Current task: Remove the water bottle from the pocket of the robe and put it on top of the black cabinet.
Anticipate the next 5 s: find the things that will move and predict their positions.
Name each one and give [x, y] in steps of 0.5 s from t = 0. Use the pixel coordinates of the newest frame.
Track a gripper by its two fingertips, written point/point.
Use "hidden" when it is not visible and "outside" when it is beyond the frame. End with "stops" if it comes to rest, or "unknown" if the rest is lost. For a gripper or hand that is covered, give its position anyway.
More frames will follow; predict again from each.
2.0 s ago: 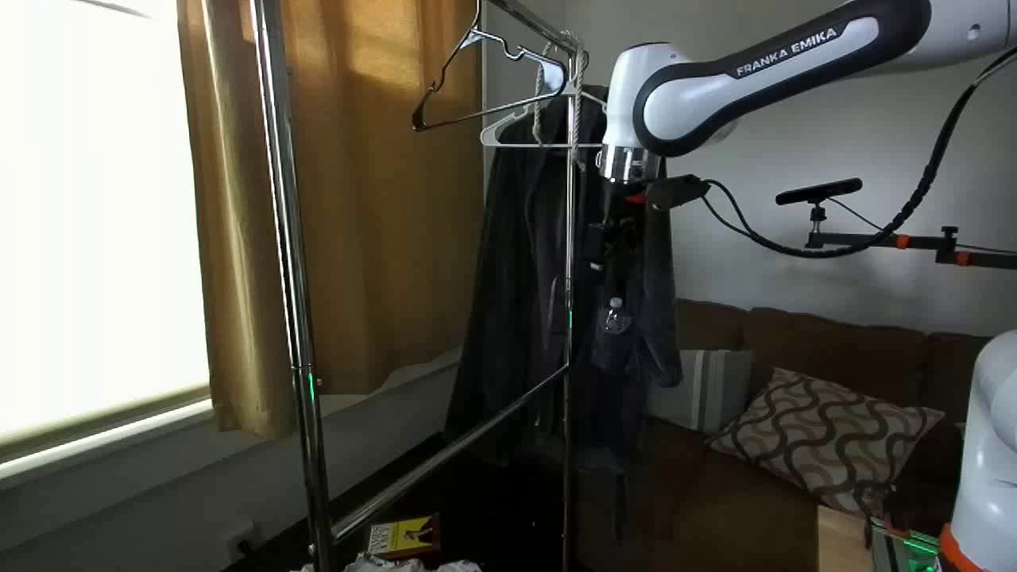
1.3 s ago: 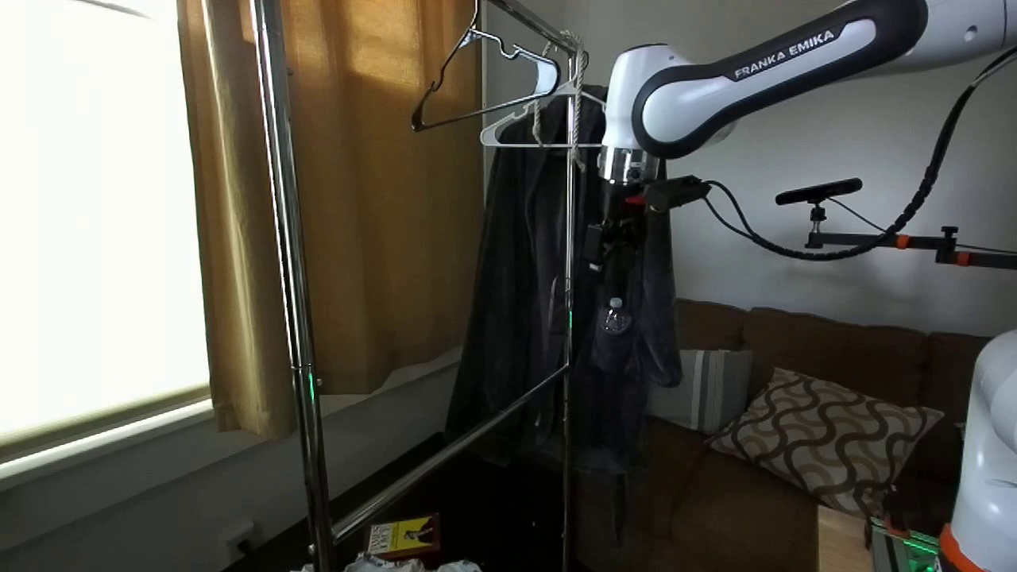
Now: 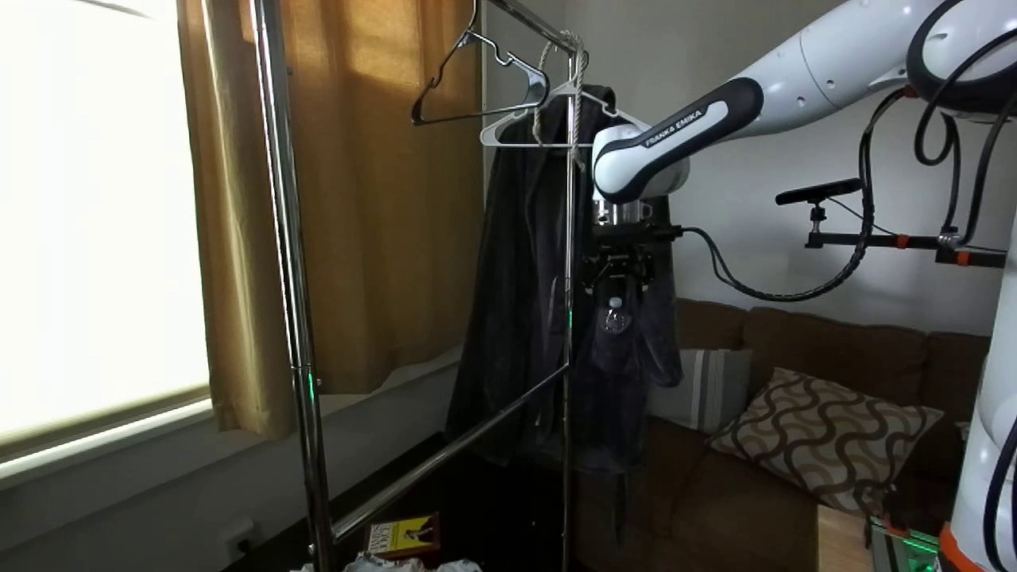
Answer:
gripper: [638, 302]/[597, 305] [614, 299]/[577, 290] [615, 290]/[580, 282] [626, 290]/[590, 286] [629, 299]/[592, 296] [627, 312]/[592, 306] [627, 305]/[597, 298] [629, 303]/[602, 300] [634, 302]/[603, 302] [633, 306]/[607, 308] [627, 312]/[606, 312]

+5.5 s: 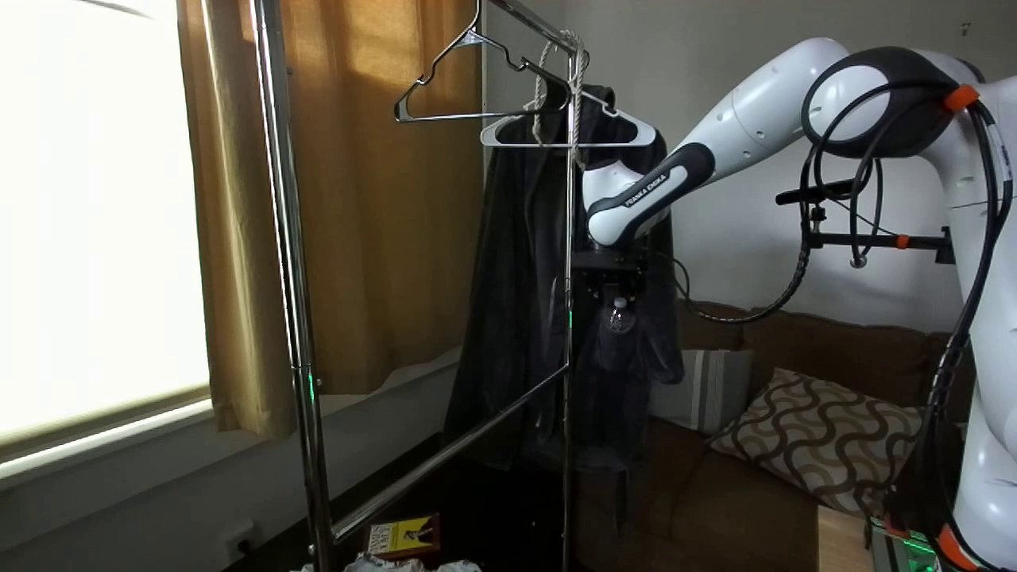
clear plastic water bottle: [618, 338] [617, 338] [615, 337] [613, 323] [613, 301] [615, 273] [609, 257] [594, 260] [576, 291] [565, 326] [566, 370]
gripper: [629, 307]/[603, 305] [629, 306]/[612, 305] [626, 306]/[614, 304] [626, 290]/[614, 288] [626, 269]/[613, 267] [633, 244]/[621, 240] [635, 208]/[623, 204] [609, 222]/[596, 218] [579, 252]/[566, 250] [578, 265]/[564, 264] [579, 309]/[566, 309]

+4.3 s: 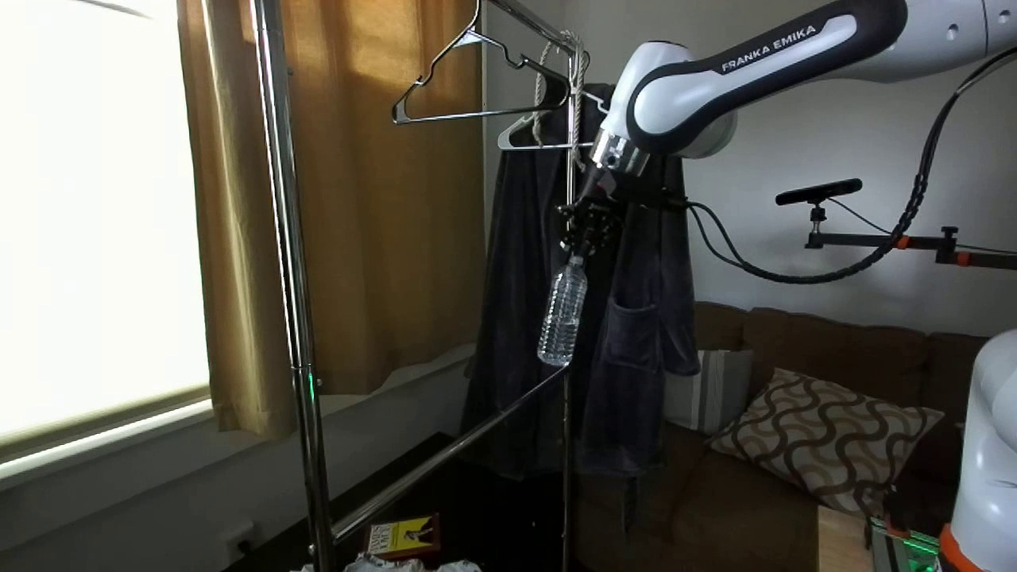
clear plastic water bottle: [564, 311] [566, 355] [567, 399] [601, 508] [602, 543] [553, 535] [535, 542] [532, 558] [524, 567] [510, 550] [509, 528]
gripper: [578, 265]/[564, 263] [576, 292]/[562, 291] [578, 350]/[564, 350] [607, 452]/[592, 454] [607, 487]/[592, 490] [570, 474]/[556, 475] [553, 520]/[539, 524] [540, 521]/[527, 525] [537, 527]/[524, 532] [511, 506]/[500, 513] [513, 480]/[506, 489]

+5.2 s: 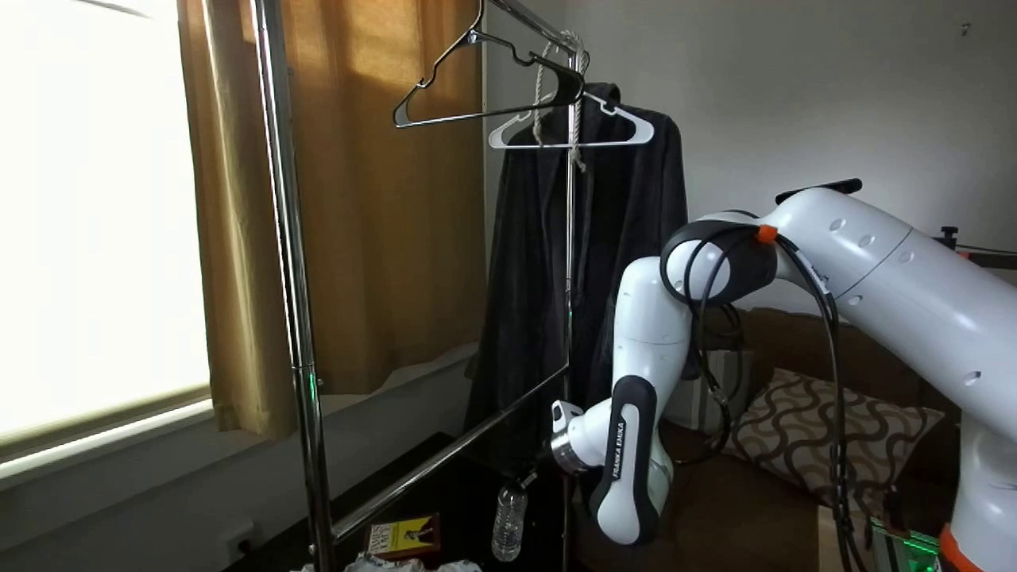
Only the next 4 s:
clear plastic water bottle: [510, 523] [503, 511] [497, 510] [495, 514] [485, 523] [467, 522] [485, 486] [492, 467] [493, 466]
gripper: [512, 479]/[505, 487] [508, 469]/[499, 476] [504, 467]/[494, 472] [502, 470]/[492, 475] [502, 469]/[485, 476] [507, 464]/[477, 475] [517, 488]/[495, 512] [553, 491]/[548, 523] [573, 477]/[589, 512]

